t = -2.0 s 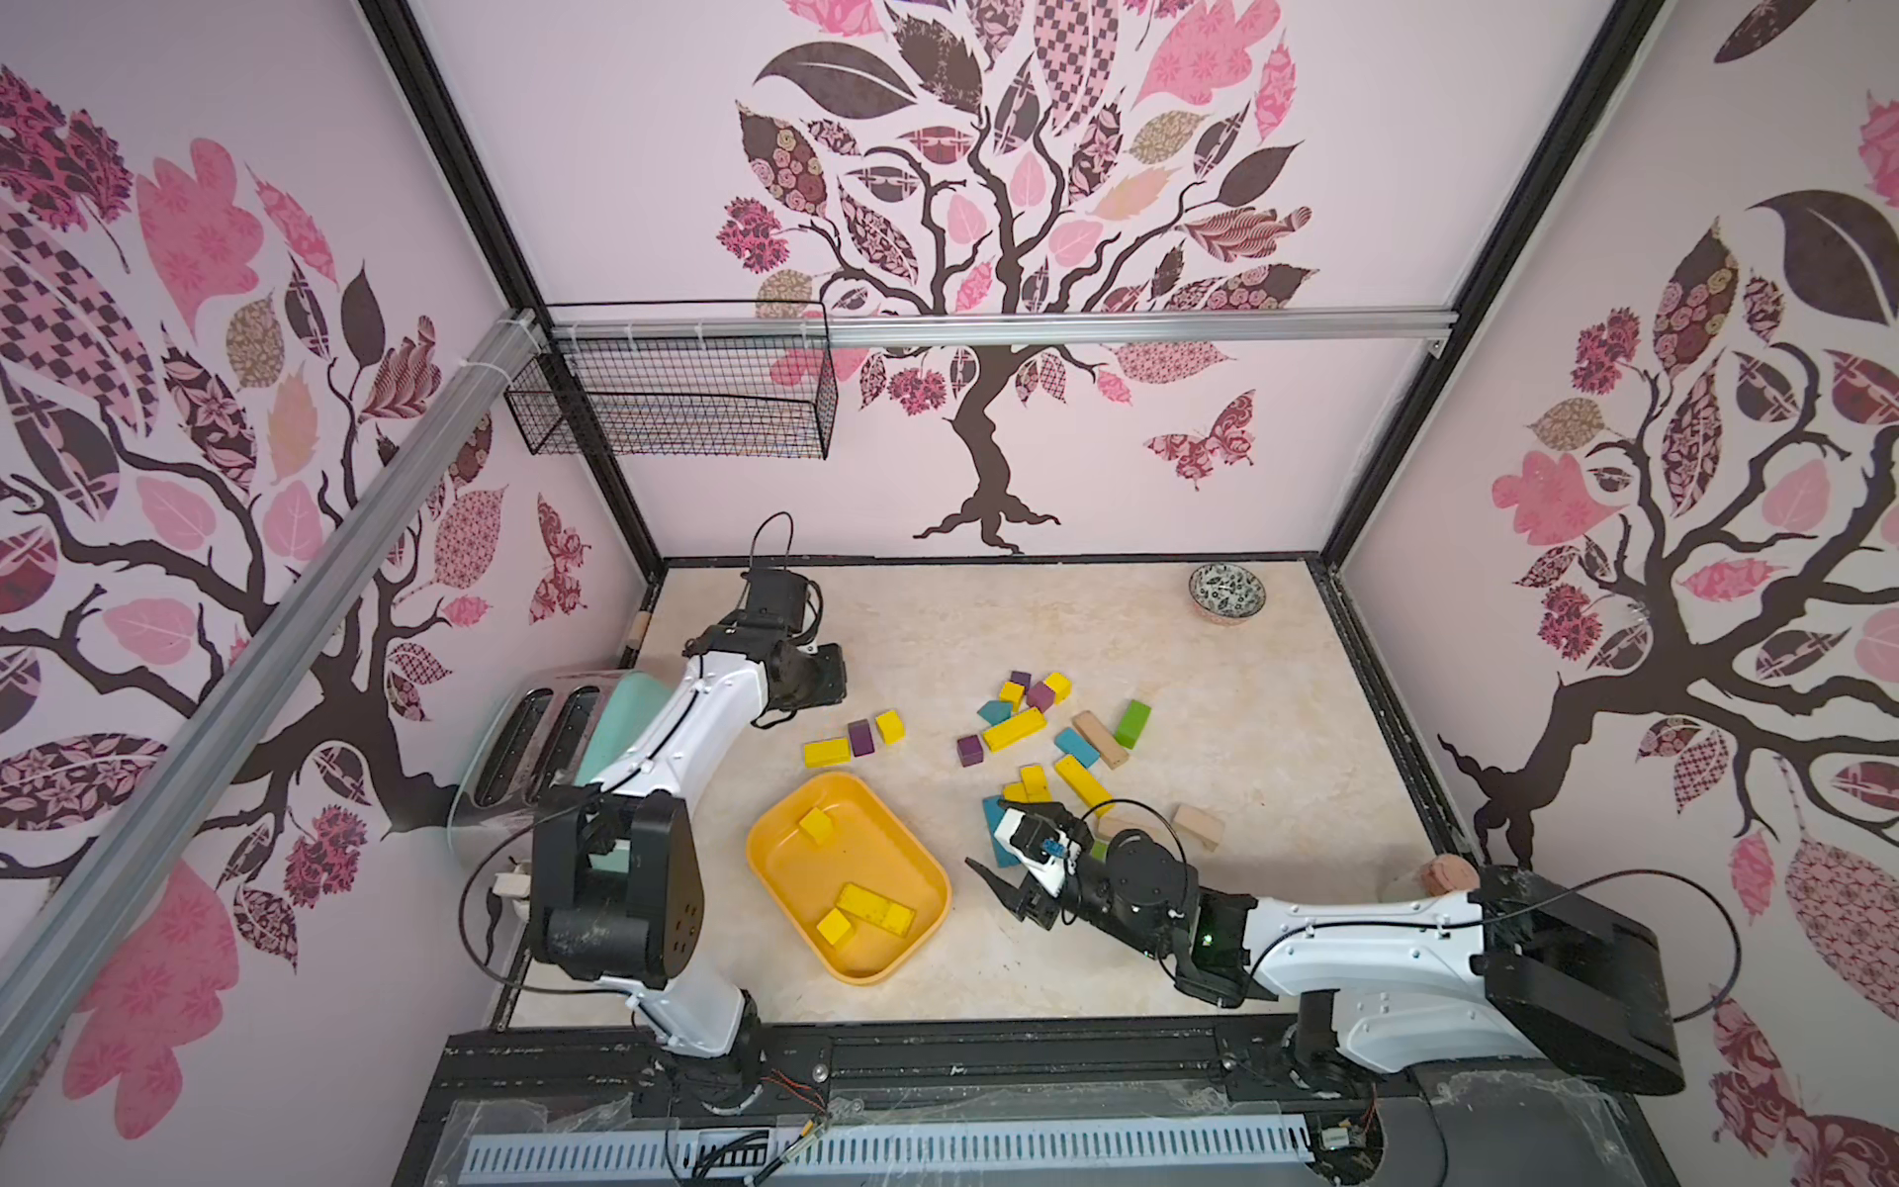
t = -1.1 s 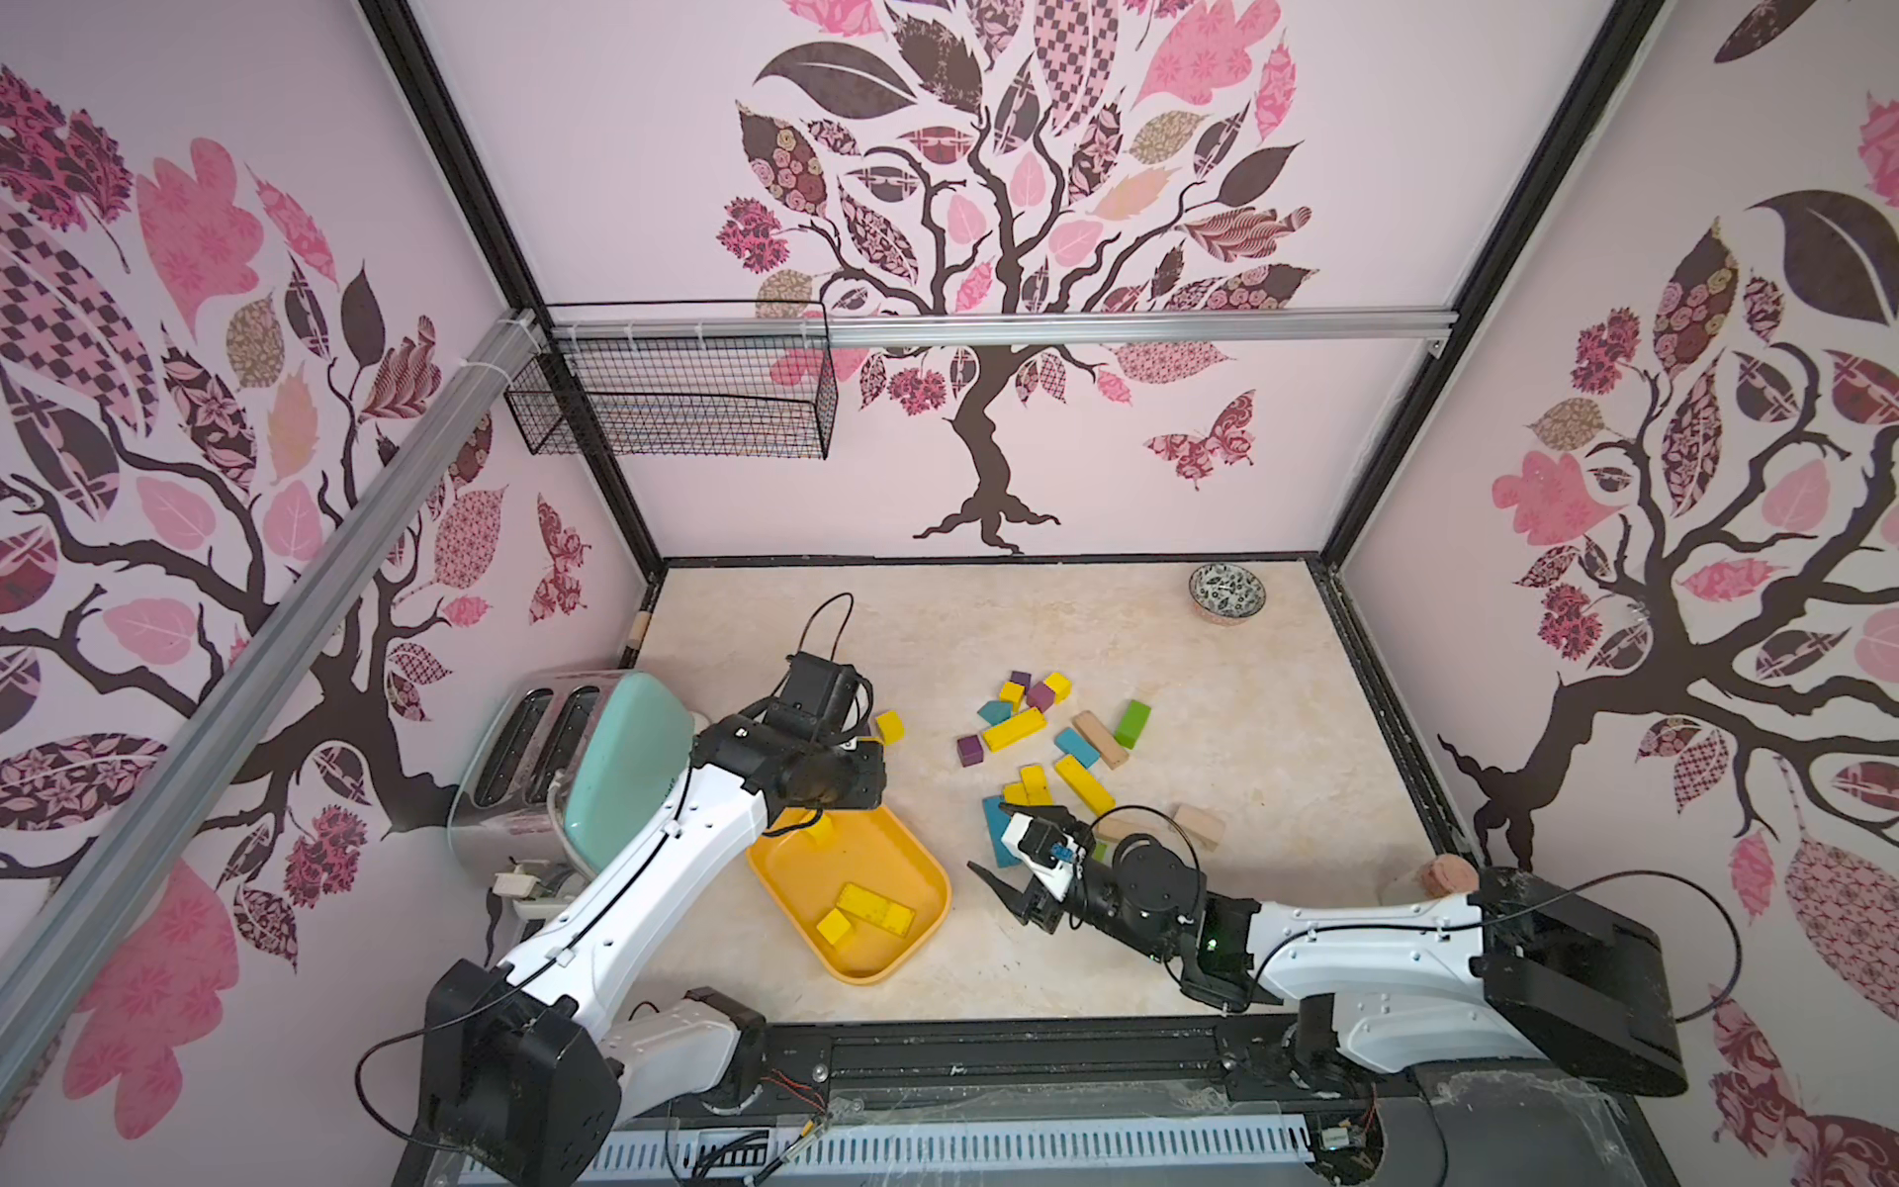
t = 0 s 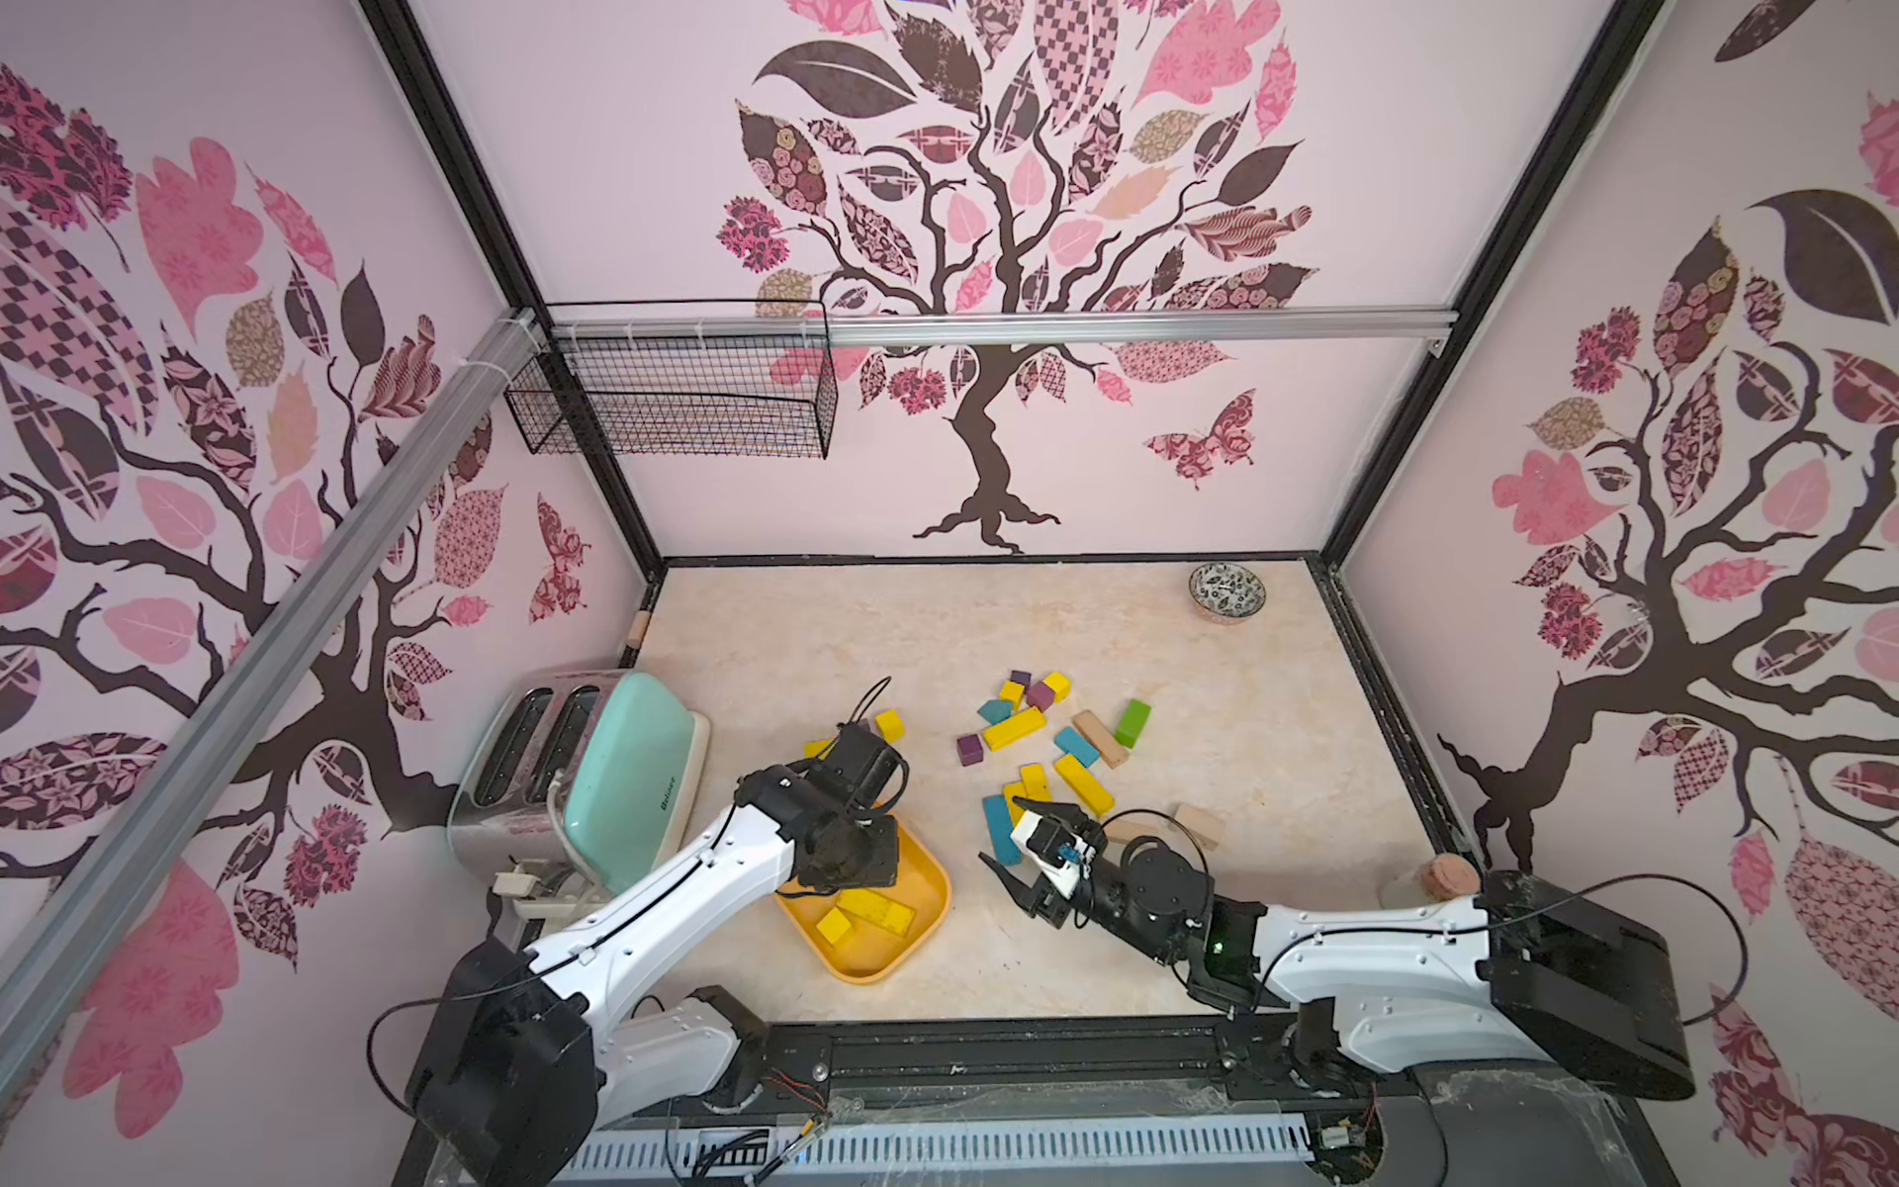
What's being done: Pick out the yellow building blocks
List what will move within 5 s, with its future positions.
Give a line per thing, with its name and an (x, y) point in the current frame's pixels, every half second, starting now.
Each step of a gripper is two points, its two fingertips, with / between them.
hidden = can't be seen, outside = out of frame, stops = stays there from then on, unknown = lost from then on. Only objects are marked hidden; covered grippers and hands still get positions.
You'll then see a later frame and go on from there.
robot's left gripper: (858, 870)/(893, 867) (820, 796)/(863, 792) (778, 771)/(827, 775) (765, 764)/(817, 769) (778, 766)/(828, 774) (771, 768)/(820, 771) stops
robot's right gripper: (981, 855)/(1015, 802) (939, 810)/(977, 757) (871, 747)/(911, 708) (832, 707)/(873, 682) (862, 693)/(902, 676) (877, 744)/(910, 724) (886, 752)/(910, 733) (906, 757)/(918, 745) (923, 769)/(933, 757) (942, 775)/(952, 761) (947, 827)/(955, 810)

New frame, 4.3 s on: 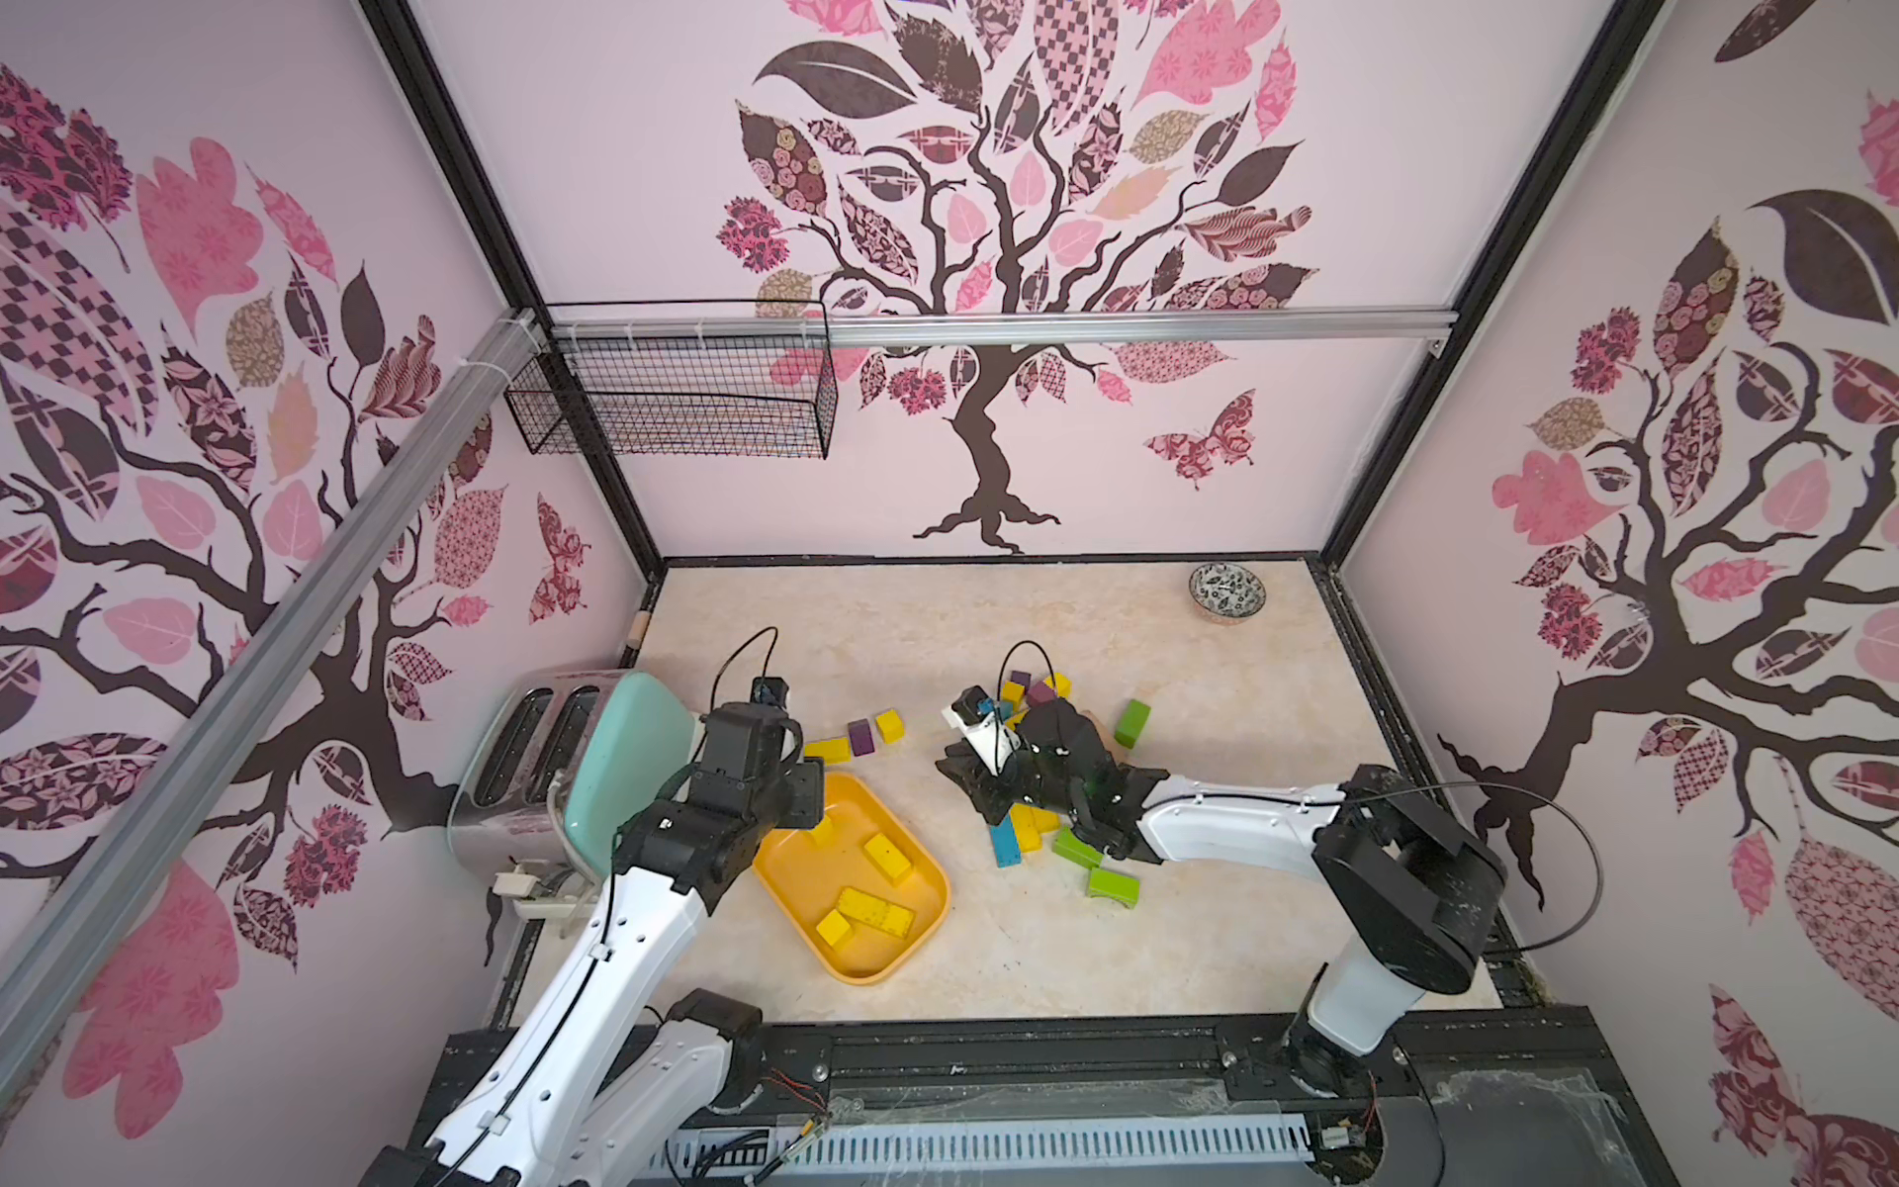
small yellow cube: (890, 724) (890, 724) (890, 724) (890, 724) (890, 724) (887, 727) (890, 727) (918, 719) (949, 744) (961, 796) (945, 832)
robot's right gripper: (936, 767)/(946, 754) (948, 809)/(957, 793) (942, 838)/(949, 821) (901, 794)/(932, 753) (875, 724)/(913, 697) (865, 732)/(894, 712) (878, 731)/(896, 719) (906, 726)/(924, 714) (948, 743)/(965, 727) (950, 837)/(960, 810) (940, 852)/(948, 823)

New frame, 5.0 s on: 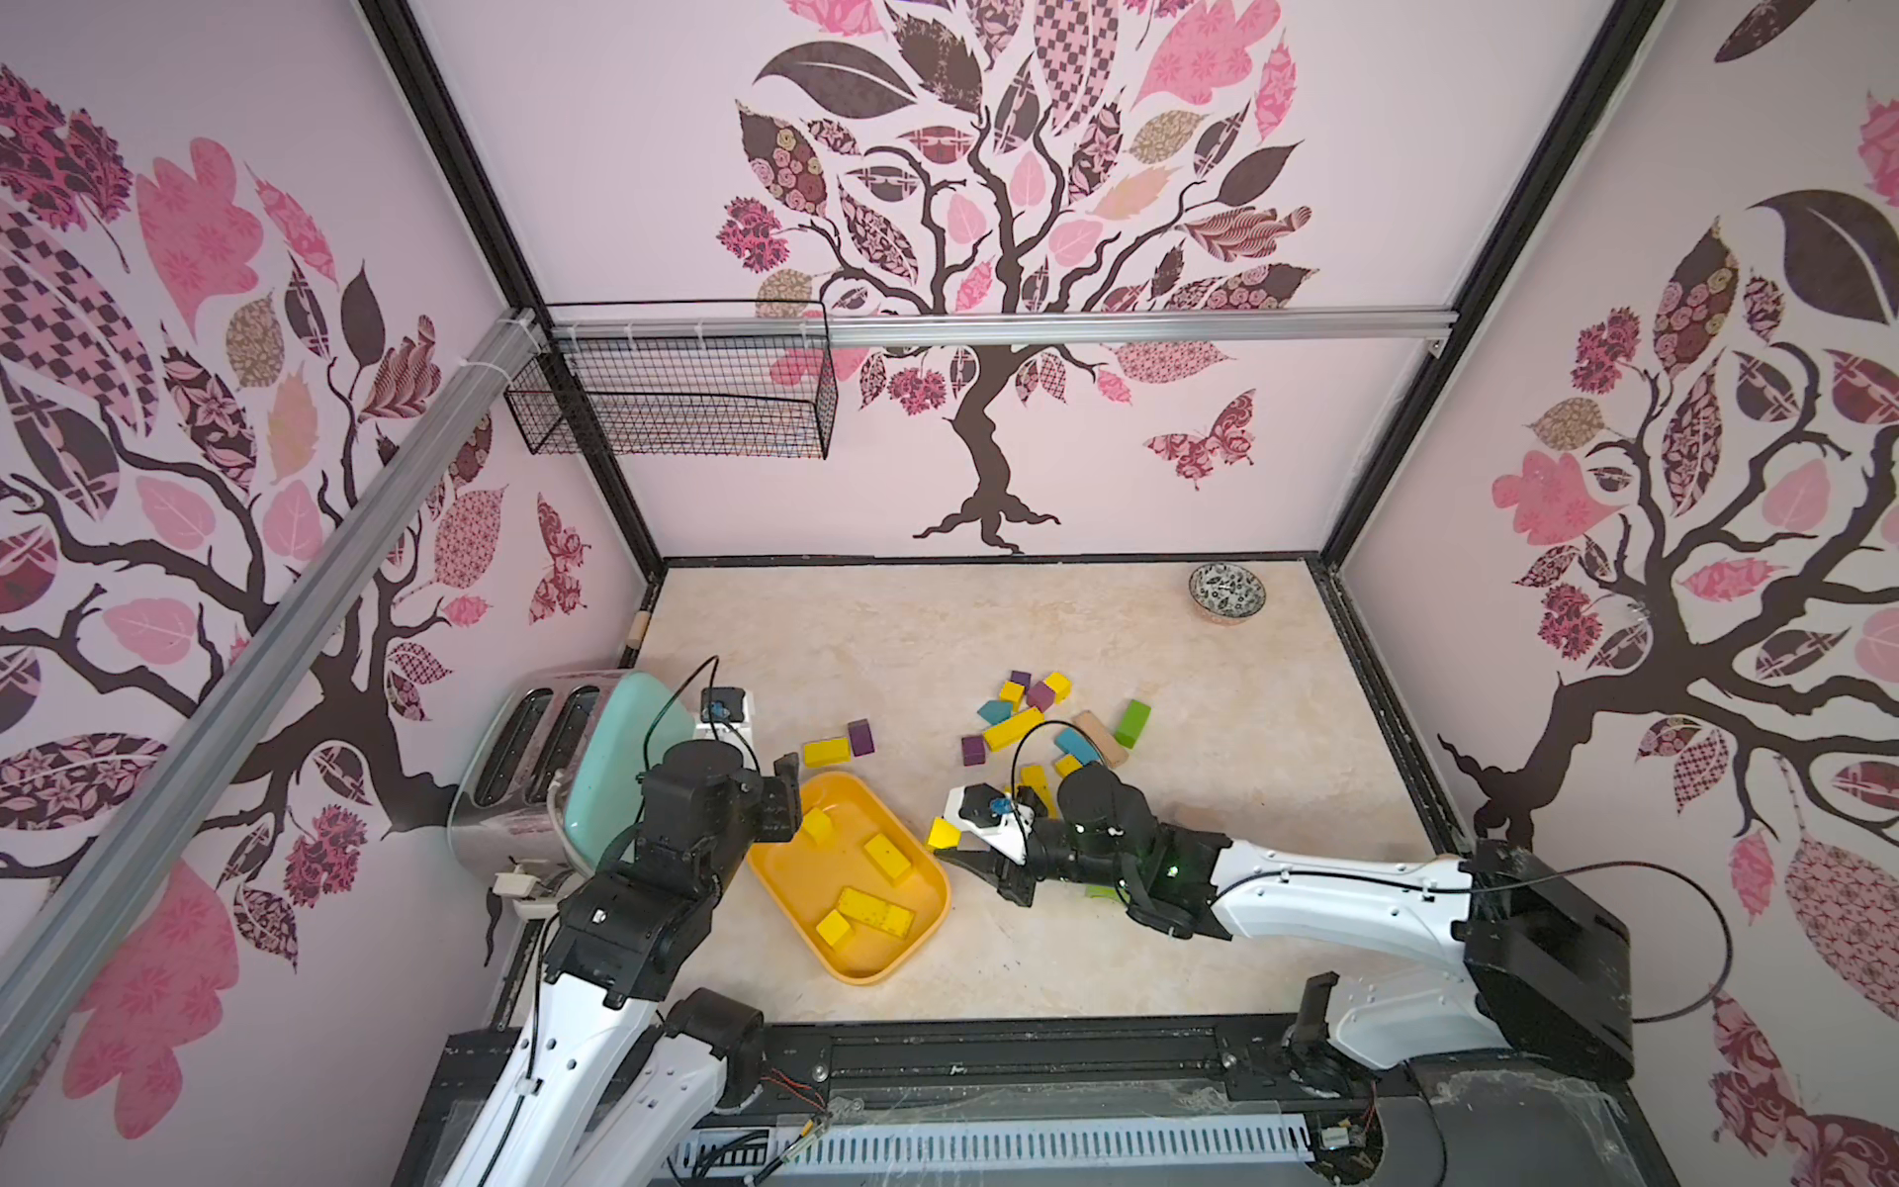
small yellow cube: (944, 834) (903, 844) (865, 853) (835, 858) (805, 864) (789, 867) (789, 867) (789, 867) hidden hidden hidden
robot's left gripper: (743, 759)/(797, 759) (739, 759)/(792, 757) (741, 760)/(793, 758) (743, 760)/(795, 758) (749, 759)/(800, 758) (793, 762)/(839, 759) (878, 718)/(917, 719) (946, 664)/(979, 664) (980, 663)/(1011, 667) (988, 681)/(1016, 685) (997, 683)/(1020, 687)
robot's right gripper: (937, 854)/(944, 824) (889, 863)/(894, 834) (869, 874)/(874, 846) (846, 863)/(854, 818) (875, 852)/(887, 804) (1002, 772)/(1030, 740) (1062, 744)/(1094, 729) stops

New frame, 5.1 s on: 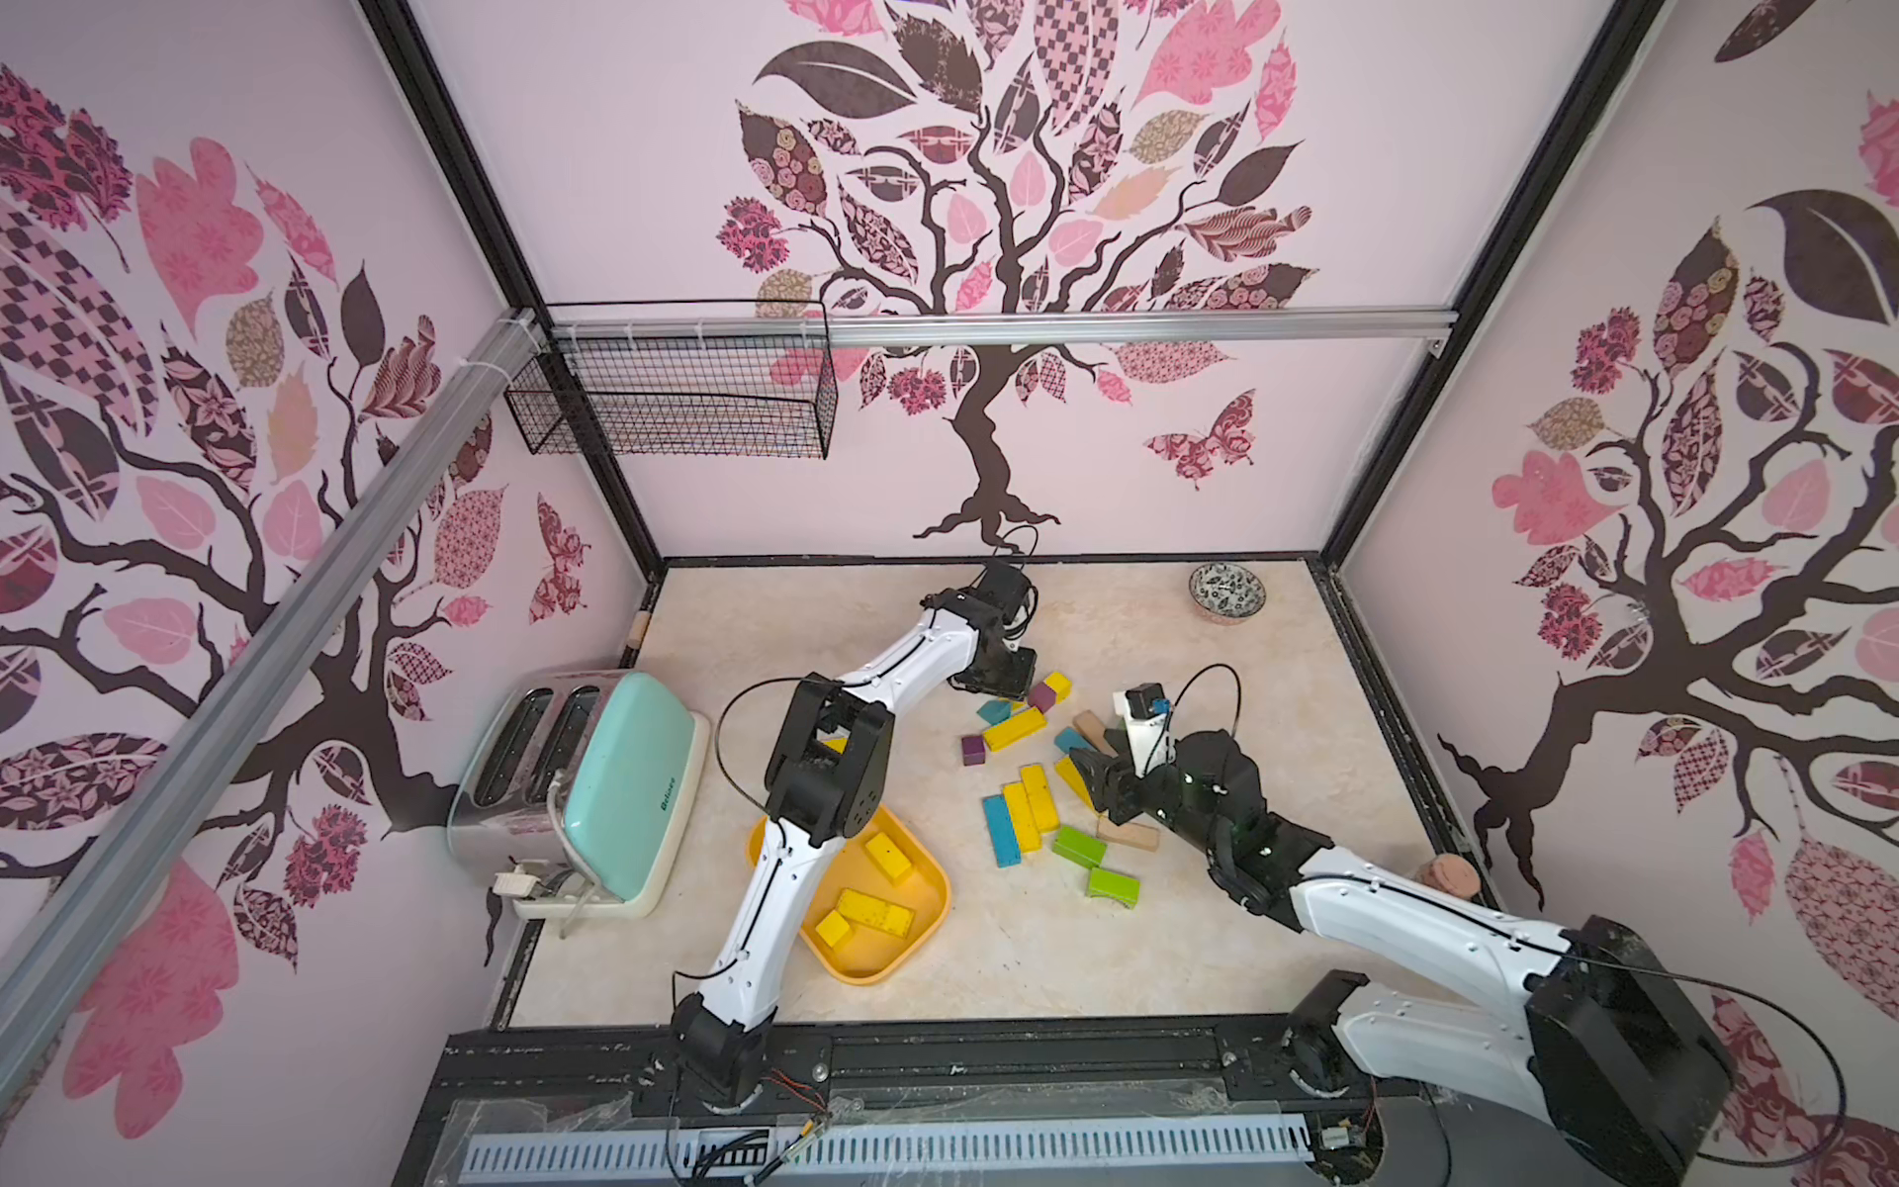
robot's left gripper: (996, 683)/(1021, 687) (992, 693)/(1016, 697) (993, 687)/(1012, 691) (978, 652)/(1000, 655) (927, 712)/(949, 714) (886, 749)/(909, 749) (845, 844)/(869, 841) (818, 830)/(853, 825) (827, 808)/(862, 805) (888, 759)/(919, 764) (893, 766)/(926, 775)
robot's right gripper: (1070, 753)/(1104, 736) (1070, 753)/(1104, 736) (1071, 753)/(1106, 736) (1059, 776)/(1090, 756) (1040, 792)/(1067, 764) (1030, 806)/(1051, 776) (1026, 816)/(1046, 785) (1026, 816)/(1046, 785) (1029, 806)/(1053, 777) (1038, 747)/(1075, 728) (1040, 676)/(1072, 670)

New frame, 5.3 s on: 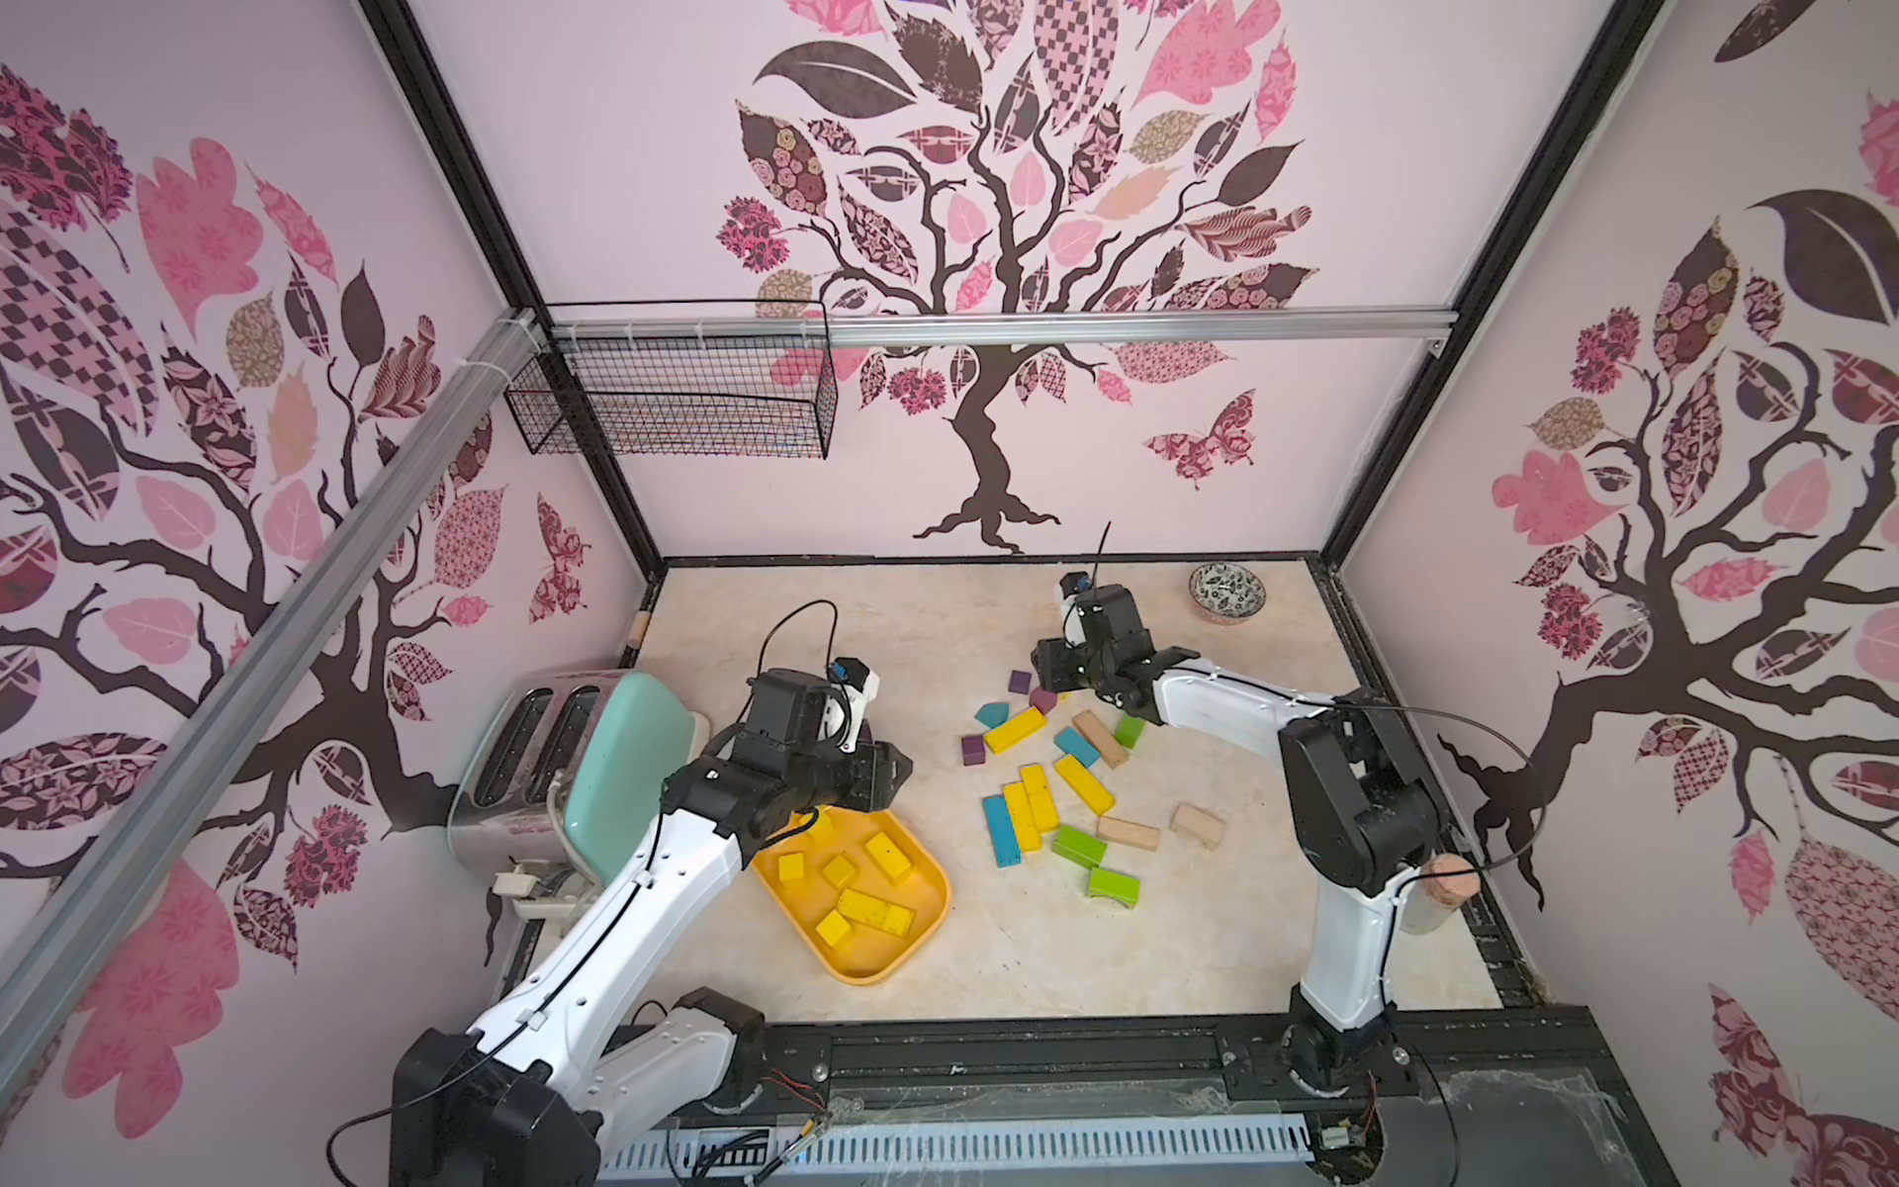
robot's right gripper: (1033, 656)/(1065, 652) (1041, 678)/(1073, 673) (1070, 697)/(1098, 693) (1058, 684)/(1087, 679) (1052, 683)/(1083, 674) (1056, 685)/(1081, 679) (1065, 677)/(1089, 671) (1058, 697)/(1080, 693) (1055, 679)/(1090, 673) stops

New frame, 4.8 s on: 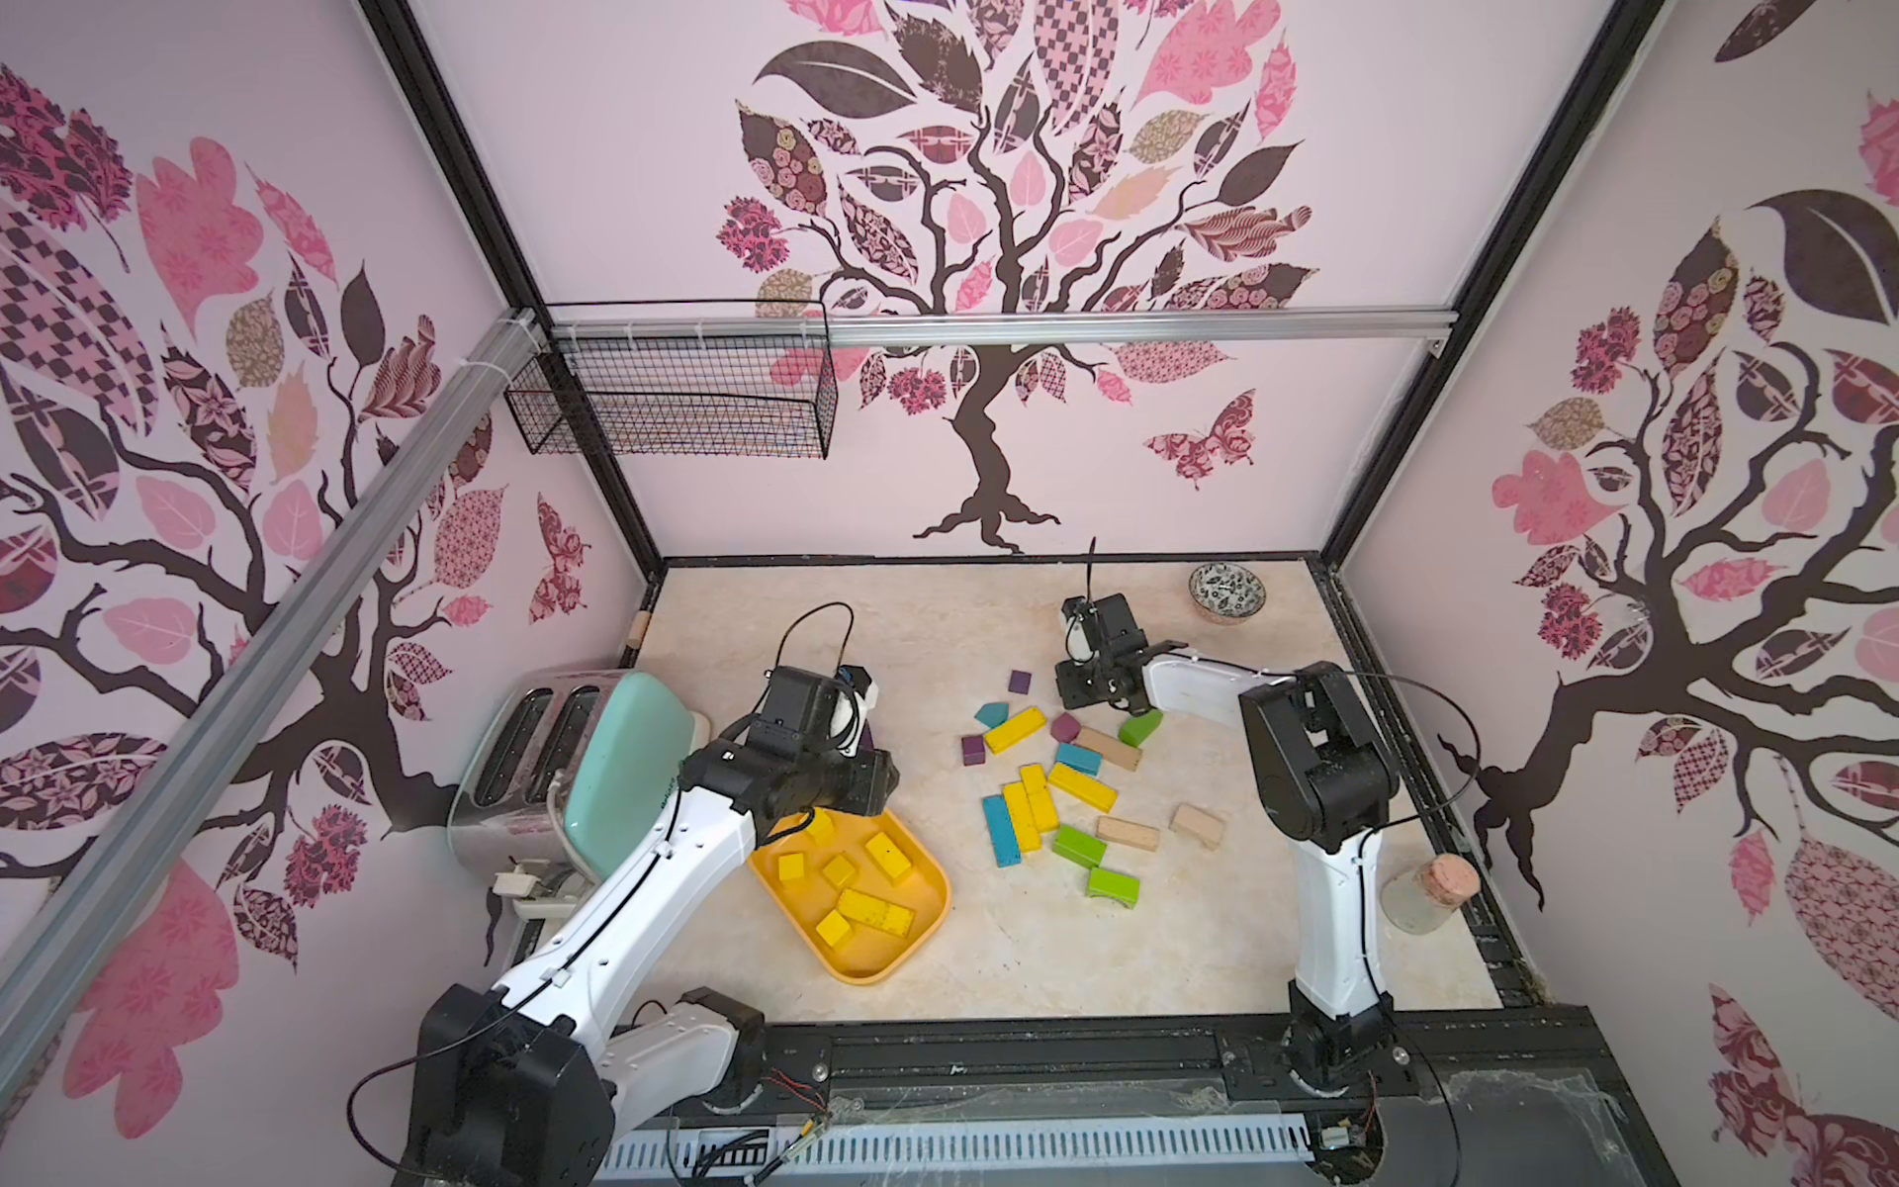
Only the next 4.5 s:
small yellow cube: hidden hidden (994, 786) (941, 846) (926, 875) (919, 881) stops
robot's left gripper: (859, 772)/(897, 779) (859, 771)/(896, 778) (867, 769)/(903, 776) (825, 775)/(868, 785) (792, 765)/(838, 771) (743, 763)/(798, 762) (733, 765)/(790, 761) (745, 766)/(801, 763) (800, 782)/(848, 778) (931, 740)/(973, 743)
robot's right gripper: (1059, 684)/(1079, 679) (1054, 677)/(1072, 674) (976, 790)/(988, 780) (928, 860)/(938, 844) (907, 890)/(916, 869) (897, 893)/(905, 870) (894, 897)/(903, 872) (910, 867)/(926, 836) (976, 821)/(1016, 782) (1075, 777)/(1121, 762)

